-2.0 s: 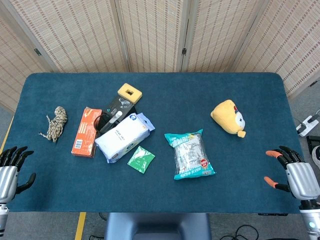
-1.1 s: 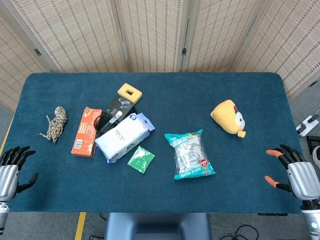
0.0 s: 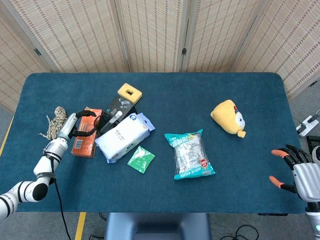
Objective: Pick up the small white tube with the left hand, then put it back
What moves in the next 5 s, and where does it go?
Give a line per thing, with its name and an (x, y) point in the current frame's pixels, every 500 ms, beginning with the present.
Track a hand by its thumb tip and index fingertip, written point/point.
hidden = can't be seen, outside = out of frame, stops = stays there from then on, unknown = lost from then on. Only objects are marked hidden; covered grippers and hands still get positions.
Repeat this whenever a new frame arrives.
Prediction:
clear tube with white cap: (110, 122) (110, 122) (110, 122) (110, 122) (110, 122) (110, 121) (109, 119) (96, 111) (89, 109) (91, 115) (94, 107)
left robot hand: (95, 128)/(95, 116) (102, 128)/(106, 113) (108, 127)/(110, 116) (111, 125)/(111, 117) (112, 125)/(111, 117) (112, 124)/(112, 116) (110, 122)/(109, 113) (97, 112)/(93, 103) (90, 112)/(89, 101) (93, 118)/(93, 111) (94, 109)/(98, 101)

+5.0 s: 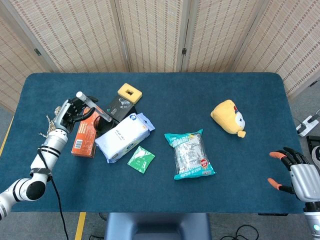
clear tube with white cap: (94, 107) (91, 112) (97, 108) (94, 106) (96, 108) (94, 105) (97, 111) (101, 120) (107, 124) (110, 125) (110, 125)
left robot hand: (94, 109)/(98, 101) (93, 116)/(93, 109) (97, 110)/(98, 101) (95, 107)/(97, 100) (97, 109)/(98, 101) (93, 106)/(96, 98) (97, 112)/(97, 103) (100, 123)/(101, 112) (96, 122)/(92, 102) (69, 125)/(64, 104) (50, 152)/(47, 132)

